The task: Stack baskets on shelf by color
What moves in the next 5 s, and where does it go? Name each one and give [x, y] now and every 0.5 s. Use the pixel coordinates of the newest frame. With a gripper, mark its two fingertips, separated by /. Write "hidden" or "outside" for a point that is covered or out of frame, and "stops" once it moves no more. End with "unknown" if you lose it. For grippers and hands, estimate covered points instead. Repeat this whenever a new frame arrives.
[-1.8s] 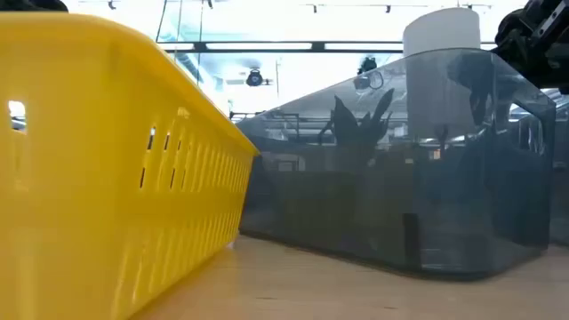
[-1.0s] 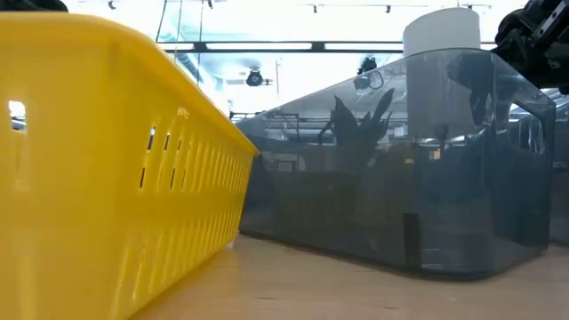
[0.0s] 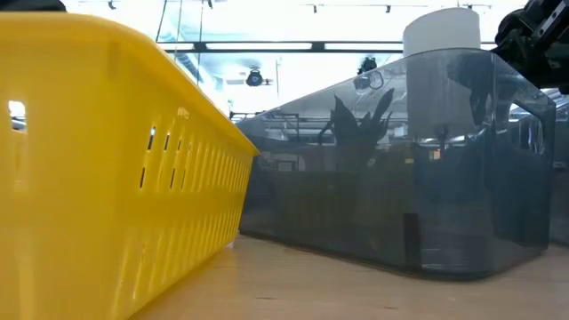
robot's left gripper: [78, 36]/[55, 15] [91, 65]/[74, 47] [66, 106]/[52, 89] [7, 113]/outside outside outside outside outside [36, 107]/[36, 107] [101, 117]/[101, 117] [133, 112]/[133, 112]

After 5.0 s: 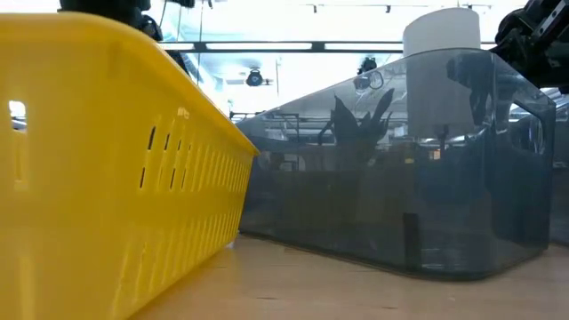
robot's left gripper: [133, 112]/[133, 112] [122, 144]/[121, 144] [126, 148]/[121, 149] [132, 146]/[123, 149] [124, 147]/[122, 148] [132, 145]/[125, 148] [122, 124]/[107, 126] [162, 129]/[156, 135] [259, 141]/[259, 141] [276, 158]/[266, 166] [271, 167]/[276, 167]

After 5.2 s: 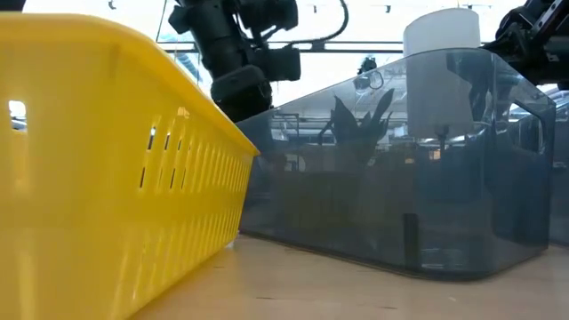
yellow slotted basket: [111, 162] [111, 162] [111, 162] [107, 164] [98, 169] stops
black slotted basket: hidden hidden hidden hidden [241, 117] [156, 65] [120, 84] hidden hidden hidden hidden
robot's left gripper: [276, 164]/[276, 166] [280, 163]/[267, 167] [282, 188]/[273, 193] [247, 190]/[246, 191] [208, 103]/[207, 103] [85, 49]/[83, 48] [70, 95]/[68, 95] [83, 129]/[71, 134] [65, 138]/[31, 140] [27, 136]/outside [19, 187]/outside

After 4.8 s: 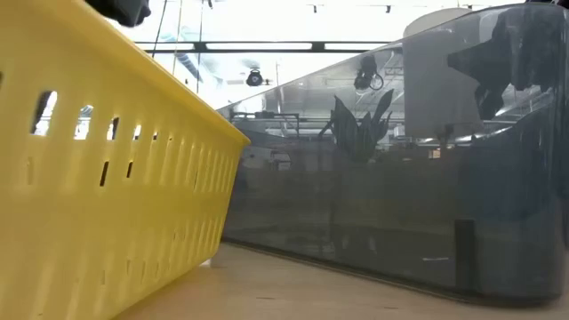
yellow slotted basket: [98, 169] [101, 169] [102, 169] [104, 168] [106, 168] [108, 167] [89, 175] [82, 178] [82, 179] [81, 183] [80, 187]
yellow slotted basket: hidden hidden hidden hidden hidden [138, 22] [102, 79] [86, 124] [83, 154] [82, 161] [81, 168]
robot's left gripper: [27, 167]/outside [14, 195]/[9, 195] [45, 143]/[41, 143] [53, 58]/[51, 56] outside [135, 58]/[133, 55] [109, 98]/[103, 92] [137, 122]/[102, 92] [121, 194]/[97, 197] [124, 181]/[111, 189] [102, 102]/[93, 100]

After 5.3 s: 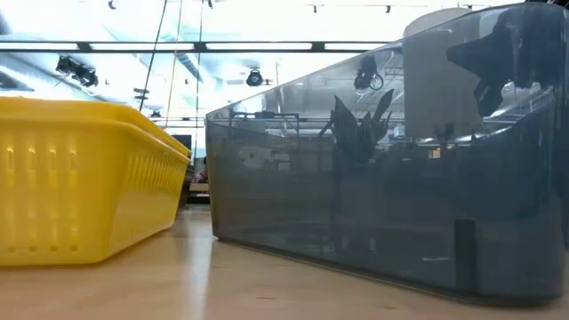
yellow slotted basket: hidden hidden hidden hidden [31, 27] [98, 43] [80, 78] [73, 158] stops
black slotted basket: [142, 181] [142, 181] [142, 181] [142, 181] [142, 181] [142, 181] [142, 173] [140, 160] stops
stack of black baskets: [142, 191] [142, 191] [142, 191] [142, 191] [142, 191] [142, 191] [142, 184] [142, 174] stops
robot's left gripper: outside outside outside outside outside outside [76, 7]/[73, 3] [78, 54]/[41, 8] [187, 59]/[177, 42] [216, 91]/[207, 94] [226, 81]/[225, 80]

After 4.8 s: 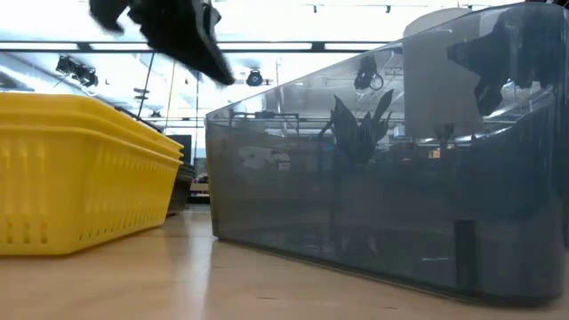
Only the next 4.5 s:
yellow slotted basket: [71, 188] [71, 188] [71, 188] [71, 188] [71, 188] [71, 188] [71, 188] [71, 188] [73, 176] [73, 185]
yellow slotted basket: [72, 174] [72, 174] [72, 174] [72, 174] [72, 174] [72, 174] [72, 174] [72, 174] [73, 161] [74, 170]
yellow slotted basket: [73, 158] [73, 158] [73, 158] [73, 158] [73, 158] [73, 158] [73, 158] [73, 158] [74, 143] [75, 152]
black slotted basket: [140, 160] [140, 160] [140, 160] [140, 160] [140, 160] [140, 160] [140, 160] [140, 160] [140, 159] [153, 137]
stack of black baskets: [142, 174] [142, 174] [142, 174] [142, 174] [142, 174] [142, 174] [142, 174] [142, 174] [142, 173] [153, 149]
robot's left gripper: [235, 90]/[233, 91] [197, 101]/[197, 101] [172, 145]/[171, 145] [108, 138]/[100, 134] [108, 143]/[104, 143] [161, 148]/[160, 148] [166, 165]/[160, 163] [160, 203]/[156, 203] [159, 205]/[158, 205] [168, 159]/[168, 159]
robot's right gripper: [445, 53]/[444, 55] [437, 51]/[437, 52] [434, 68]/[434, 69] stops

